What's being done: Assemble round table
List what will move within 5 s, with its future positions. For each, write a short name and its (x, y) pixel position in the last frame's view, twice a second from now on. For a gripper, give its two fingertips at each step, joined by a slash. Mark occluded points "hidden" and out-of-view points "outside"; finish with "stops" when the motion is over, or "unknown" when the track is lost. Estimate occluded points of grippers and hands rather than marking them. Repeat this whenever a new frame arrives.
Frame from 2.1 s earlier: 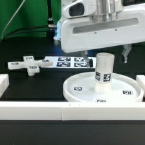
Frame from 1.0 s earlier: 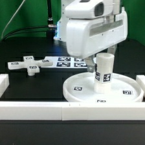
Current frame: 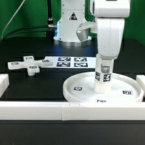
gripper: (106, 71)/(104, 63) (107, 70)/(101, 64) (106, 70)/(102, 64) (102, 70)/(104, 64) (99, 69)/(107, 65) (95, 67)/(111, 65) (95, 67)/(112, 66) (95, 65)/(111, 67) (98, 64)/(110, 68) (101, 64)/(107, 68) (103, 64)/(106, 69)

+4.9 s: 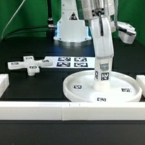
white round tabletop: (103, 88) (103, 88) (103, 88) (103, 89) (103, 89) (103, 89) (103, 89) (102, 89) (101, 90) stops
gripper: (103, 64)/(105, 69) (101, 63)/(111, 70) (96, 64)/(118, 67) (93, 67)/(120, 66) (93, 68)/(119, 64) (95, 69)/(116, 63) (99, 70)/(113, 62) (102, 71)/(109, 62) (103, 71)/(103, 62) (102, 69)/(102, 64) (98, 69)/(104, 64)

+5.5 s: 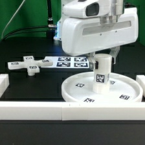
gripper: (96, 68)/(109, 65) (92, 68)/(112, 64) (73, 60)/(95, 56) (67, 59)/(89, 55) (46, 58)/(67, 53) (41, 58)/(56, 51) (37, 57)/(52, 51) (27, 56)/(40, 51) (23, 59)/(35, 54) (23, 64)/(35, 58) (24, 65)/(36, 59)

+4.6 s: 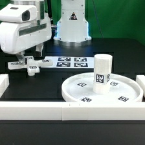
white cross-shaped table base: (31, 65) (31, 65) (31, 65) (31, 65) (30, 65) (30, 65) (31, 64) (37, 59) (54, 51) (60, 49) (74, 45)
gripper: (24, 64)/(36, 58) (24, 65)/(36, 59) (23, 65)/(36, 59) (23, 65)/(36, 59) (23, 67)/(36, 60) (23, 69)/(36, 62) (25, 69)/(34, 64) (30, 64)/(38, 60) (50, 54)/(58, 50) (55, 53)/(63, 48) (89, 43)/(96, 39)

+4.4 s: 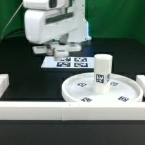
white cross-shaped table base: (57, 50) (71, 46) (85, 42) (99, 38) (102, 42) (103, 46) (102, 49) (102, 51) stops
gripper: (50, 55)/(58, 51) (89, 42)/(97, 38) (89, 42)/(96, 38) (96, 40)/(102, 35) (100, 45)/(105, 41) (101, 48)/(106, 44) (100, 50)/(105, 45) (100, 54)/(105, 48) (100, 54)/(104, 48) (99, 54)/(104, 48) (95, 53)/(108, 49)

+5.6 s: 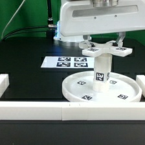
gripper: (94, 52)/(113, 50) (95, 52)/(114, 51) (96, 51)/(112, 52) (99, 50)/(109, 53) (102, 48)/(104, 54) (102, 44)/(105, 51) (103, 36)/(109, 42) (101, 41)/(122, 42) (98, 43)/(125, 41) (98, 45)/(126, 40) (98, 47)/(122, 40)

